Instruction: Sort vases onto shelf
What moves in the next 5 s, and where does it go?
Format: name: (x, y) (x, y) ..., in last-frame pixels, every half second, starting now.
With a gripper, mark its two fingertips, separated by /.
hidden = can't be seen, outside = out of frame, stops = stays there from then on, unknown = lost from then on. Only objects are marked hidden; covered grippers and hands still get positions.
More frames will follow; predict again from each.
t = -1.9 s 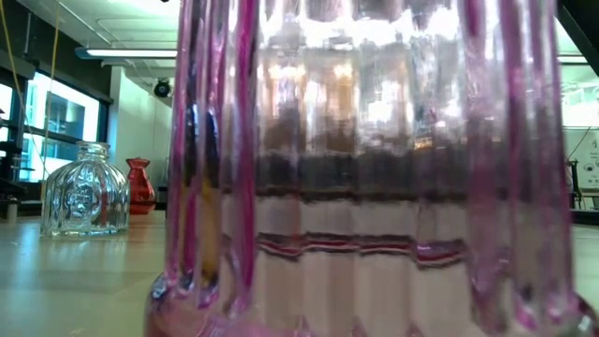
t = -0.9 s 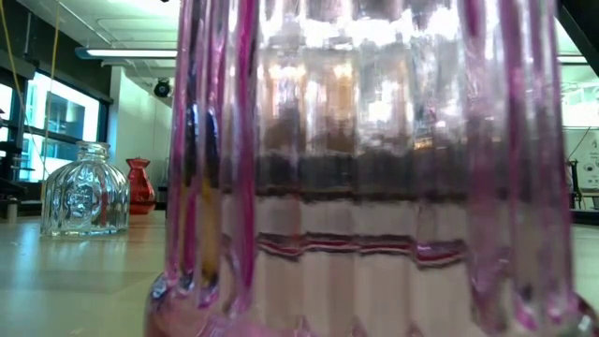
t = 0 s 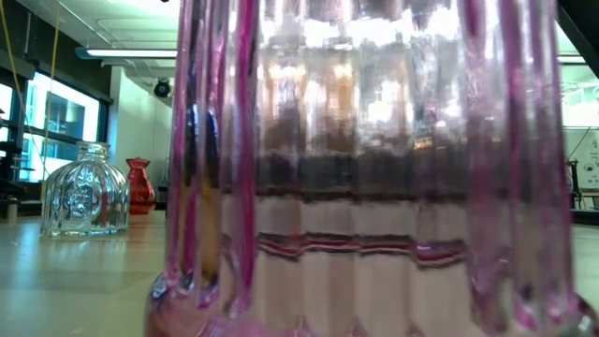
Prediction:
robot's left gripper: (167, 4)/outside (167, 4)/outside (167, 4)/outside (167, 4)/outside (167, 4)/outside (167, 4)/outside (167, 4)/outside (167, 3)/outside (167, 3)/outside outside outside
robot's right gripper: (333, 74)/(334, 77) (331, 71)/(333, 74) (333, 64)/(334, 67) (354, 26)/(354, 30) (408, 14)/(408, 14) (454, 49)/(454, 49) (453, 86)/(453, 86) (455, 115)/(455, 115) stops

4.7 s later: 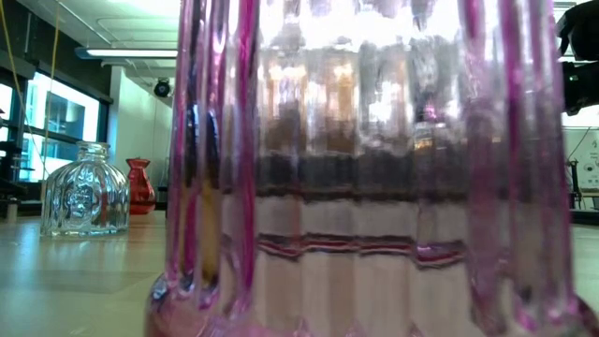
pink ribbed glass bottle: (368, 131) (368, 131) (368, 131) (368, 131) (368, 131) (368, 131) (368, 131) (368, 131) (393, 127) (328, 133) (314, 135)
robot's left gripper: outside outside outside outside outside outside outside outside outside (320, 11)/outside outside

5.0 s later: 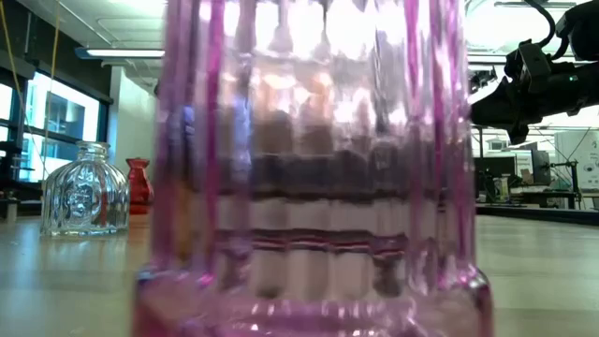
pink ribbed glass bottle: (314, 135) (320, 136) (318, 138) (292, 130) (273, 78) (255, 26) (229, 17) (223, 28) (217, 44) (216, 68) (223, 82)
robot's left gripper: outside outside outside outside outside outside outside outside (211, 20)/(211, 19) (223, 42)/(223, 41) (227, 54)/(227, 53)

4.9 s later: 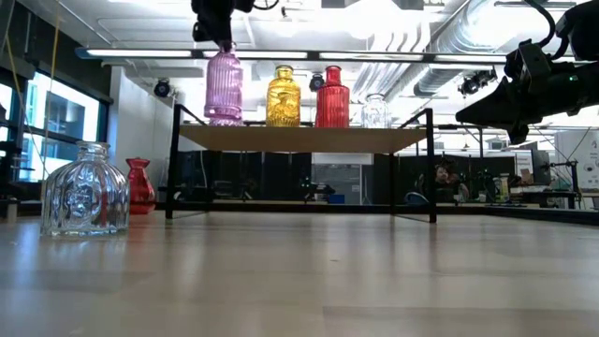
pink ribbed glass bottle: (224, 81) (223, 86) (221, 91) stops
robot's left gripper: (227, 53)/(228, 52) (225, 58)/(226, 57) (226, 67)/(226, 66) (224, 68)/(225, 66) (222, 71)/(224, 66) (221, 72)/(223, 69) (220, 75)/(222, 72) (218, 72)/(221, 69) (213, 55)/(215, 52) (190, 23)/(191, 19) outside

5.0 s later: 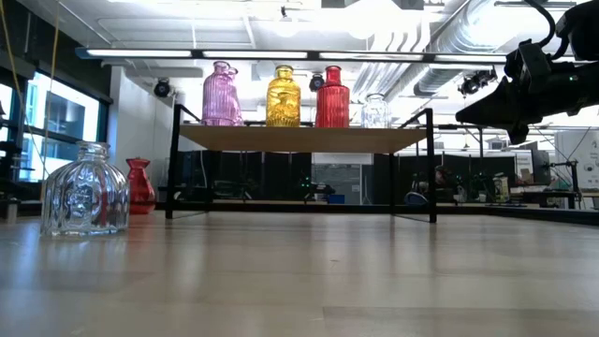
robot's right gripper: (455, 118)/(455, 118) (455, 117)/(455, 117) (454, 112)/(454, 112) (460, 91)/(460, 92) (465, 52)/(458, 77) outside (559, 5)/(572, 30) outside outside outside outside

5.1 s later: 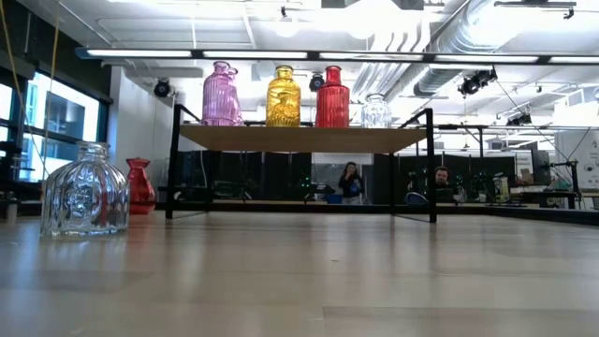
clear tapered glass vase: hidden hidden hidden hidden hidden hidden (407, 34) (379, 51) (374, 65) (377, 68) (378, 61)
robot's right gripper: outside outside outside outside outside outside (424, 2)/(424, 3) (390, 27)/(390, 27) (388, 41)/(388, 41) (389, 40)/(389, 41) (393, 30)/(393, 31)

